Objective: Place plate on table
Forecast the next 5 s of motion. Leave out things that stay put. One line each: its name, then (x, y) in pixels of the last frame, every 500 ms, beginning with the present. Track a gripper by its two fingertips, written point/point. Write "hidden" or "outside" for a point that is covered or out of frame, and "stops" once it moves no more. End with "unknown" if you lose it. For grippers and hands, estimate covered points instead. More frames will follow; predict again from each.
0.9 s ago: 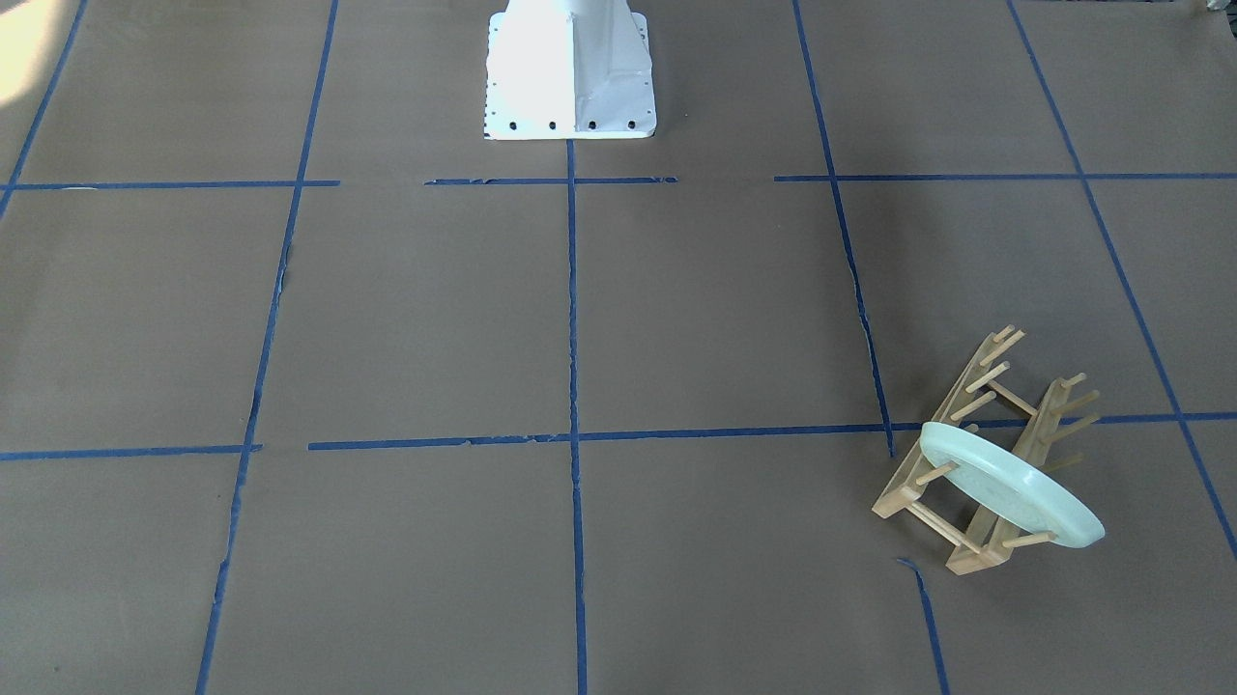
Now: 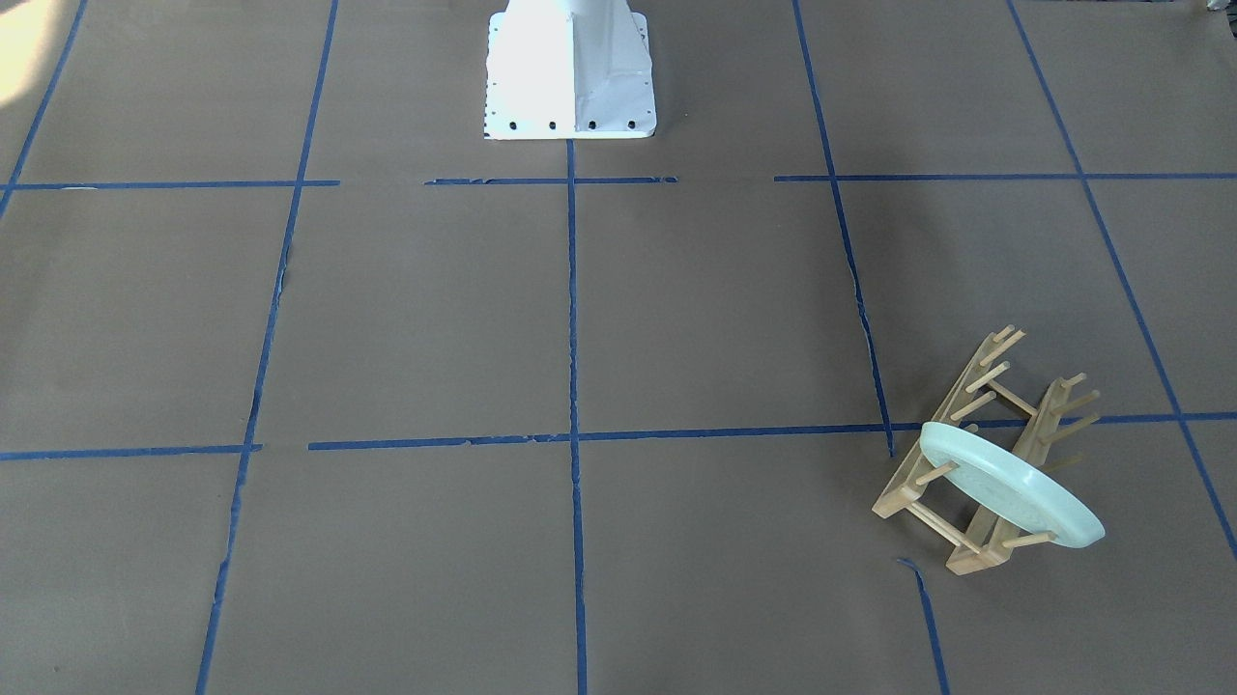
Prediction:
light blue plate: (1011, 485) (1011, 485) (1012, 484) (1015, 481) (1019, 478) (988, 463) (909, 428) (830, 393) (785, 358) (756, 323) (738, 309)
robot's left gripper: outside outside (1228, 367)/(1207, 380) (1033, 443)/(1031, 482) (1026, 476)/(1027, 493) (1090, 493)/(1091, 494) (1099, 489)/(1100, 490) (810, 431)/(809, 432) (713, 352)/(711, 353) (682, 323)/(681, 324) (705, 313)/(664, 325)

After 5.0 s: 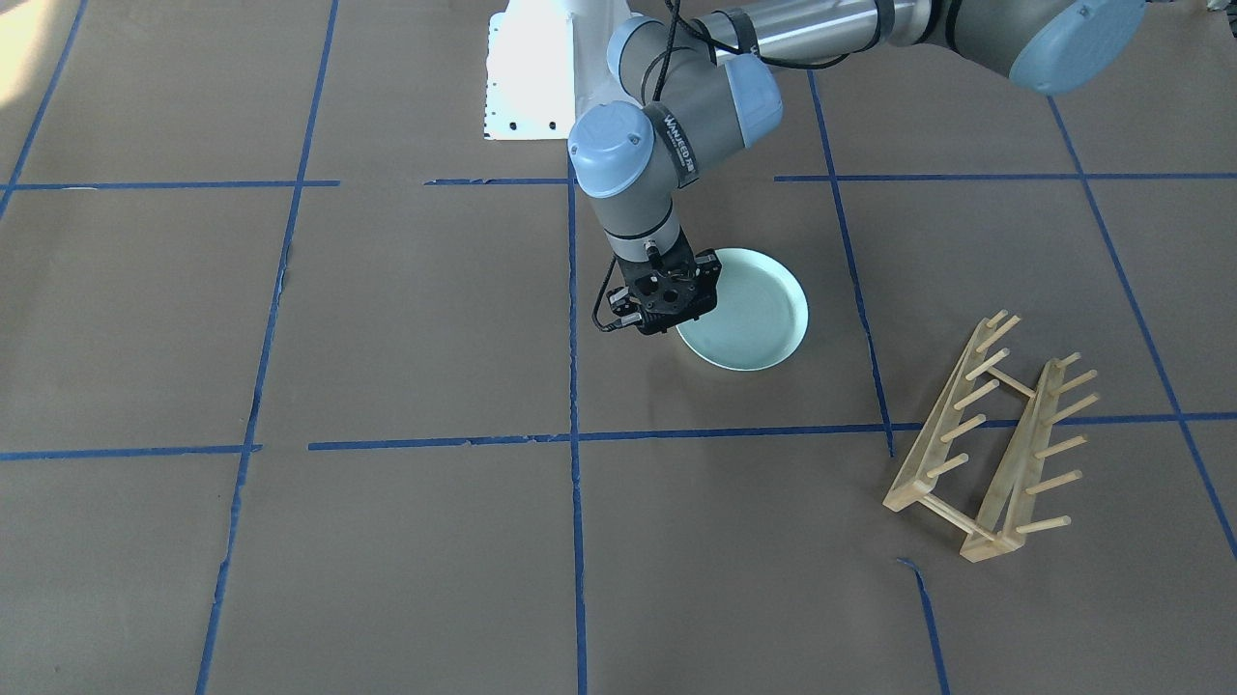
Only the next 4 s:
robot's left gripper: (705, 313)/(664, 325) (865, 349)/(786, 347) (1212, 374)/(1116, 352) outside outside stops

